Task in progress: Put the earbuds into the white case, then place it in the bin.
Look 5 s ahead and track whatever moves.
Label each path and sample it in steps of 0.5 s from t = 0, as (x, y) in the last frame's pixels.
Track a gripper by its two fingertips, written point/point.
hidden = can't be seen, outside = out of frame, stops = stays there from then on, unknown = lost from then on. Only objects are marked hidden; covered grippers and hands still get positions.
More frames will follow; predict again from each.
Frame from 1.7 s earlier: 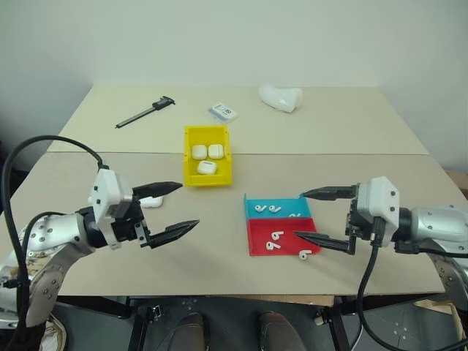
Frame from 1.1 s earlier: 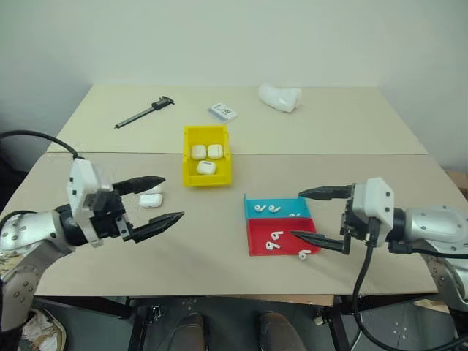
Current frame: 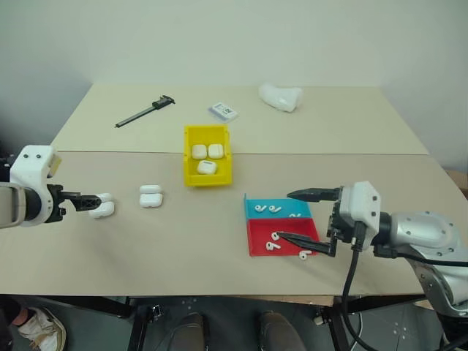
white earbud case: (102, 205) (104, 204) (105, 204) (121, 177) (134, 159) stops
left gripper: (97, 200)/(102, 202) (99, 203)/(113, 204) (102, 206)/(124, 206) (100, 209)/(117, 210) (92, 212)/(106, 212) (96, 203)/(116, 204) (111, 198)/(134, 199) (125, 198)/(148, 198) (139, 199)/(162, 197) (141, 199)/(167, 196) (144, 198)/(169, 196)
right gripper: (286, 195)/(276, 233) (285, 196)/(275, 234) (285, 196)/(274, 235) (285, 196)/(274, 235) (285, 196)/(274, 236) (283, 197)/(272, 237) (280, 199)/(270, 239) (279, 201)/(268, 241) (278, 203)/(266, 243) (280, 201)/(269, 242) (283, 200)/(272, 241)

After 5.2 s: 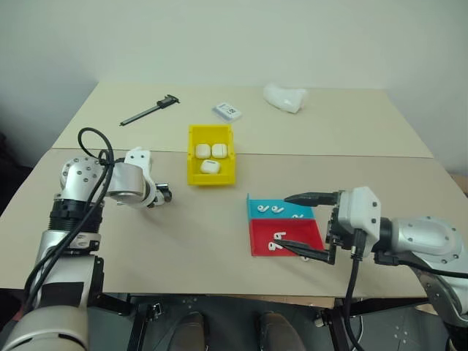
white earbud case: (155, 195) (154, 194) (144, 189) (145, 170) (218, 139) (258, 146) (252, 153) (248, 158) stops
white earbud: (305, 254) (305, 254) (305, 254) (305, 254) (305, 254) (305, 254) (305, 254) (305, 254) (305, 254) (305, 254) (306, 238)
left gripper: (144, 198)/(170, 197) (144, 197)/(170, 195) (134, 193)/(158, 191) (135, 173)/(159, 174) (213, 135)/(234, 154) (254, 139)/(274, 170) (248, 147)/(268, 176) (245, 152)/(265, 180) stops
right gripper: (284, 200)/(273, 241) (285, 200)/(273, 241) (285, 200)/(274, 241) (287, 199)/(276, 239) (289, 196)/(279, 235) (300, 204)/(294, 240) (303, 221)/(299, 251) (303, 232)/(303, 259) (300, 238)/(302, 261) (300, 247)/(302, 259) (302, 234)/(302, 242)

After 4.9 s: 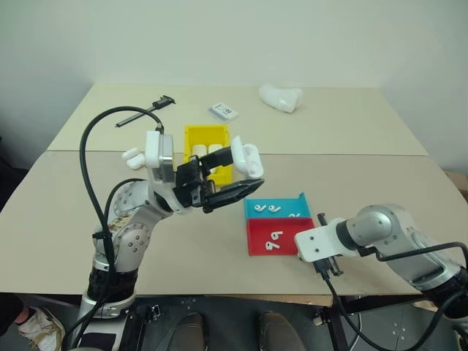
white earbud case: (248, 158) (246, 157) (250, 157) (255, 157) (256, 157) (255, 157) (248, 151) (238, 149) (227, 146) stops
white earbud: (305, 254) (309, 173) (293, 151) (272, 143) (262, 142) (260, 148) (252, 143) (242, 140) (230, 137) stops
left gripper: (245, 152)/(265, 180) (244, 150)/(262, 180) (247, 150)/(265, 180) (252, 150)/(269, 180) (253, 150)/(270, 181) (252, 150)/(268, 181) (246, 144)/(263, 174) (235, 142)/(255, 170) (222, 140)/(244, 167) stops
right gripper: (301, 250)/(302, 258) (306, 170)/(302, 177) (291, 146)/(285, 154) (270, 136)/(263, 147) (265, 129)/(255, 147) (272, 122)/(255, 155) (293, 116)/(274, 154) (276, 176)/(278, 206) (269, 193)/(276, 211) (269, 200)/(274, 213) (269, 203)/(273, 213)

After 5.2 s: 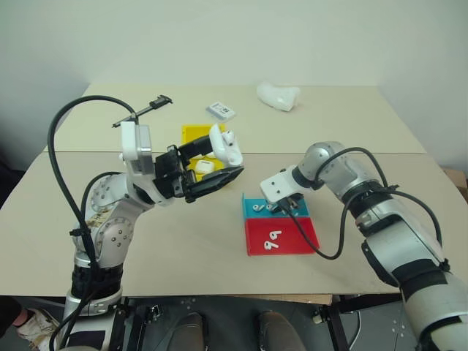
white earbud case: (226, 146) (226, 147) (227, 148) (243, 148) (259, 150) (260, 150) (260, 150) (272, 173) (271, 173) (212, 137) (211, 154)
white earbud: (229, 137) (229, 138) (230, 140) (246, 140) (262, 142) (264, 142) (264, 142) (275, 166) hidden hidden hidden
white earbud: (274, 209) (274, 209) (275, 203) (301, 144) (276, 142) (268, 152) (267, 157) (279, 178) hidden hidden hidden
left gripper: (222, 140)/(244, 168) (222, 140)/(245, 169) (223, 142)/(245, 170) (239, 142)/(259, 170) (255, 144)/(274, 173) (257, 145)/(275, 173) (257, 145)/(274, 173) (270, 165)/(284, 190) (268, 162)/(282, 189) (201, 138)/(224, 140) (181, 137)/(218, 136)
right gripper: (269, 204)/(272, 213) (268, 205)/(271, 213) (271, 199)/(273, 208) (301, 137)/(295, 146) (278, 135)/(271, 142) (271, 145)/(263, 155) (279, 151)/(270, 170) (271, 127)/(270, 130) (268, 166)/(265, 170) (274, 167)/(272, 170) (270, 172)/(268, 174)

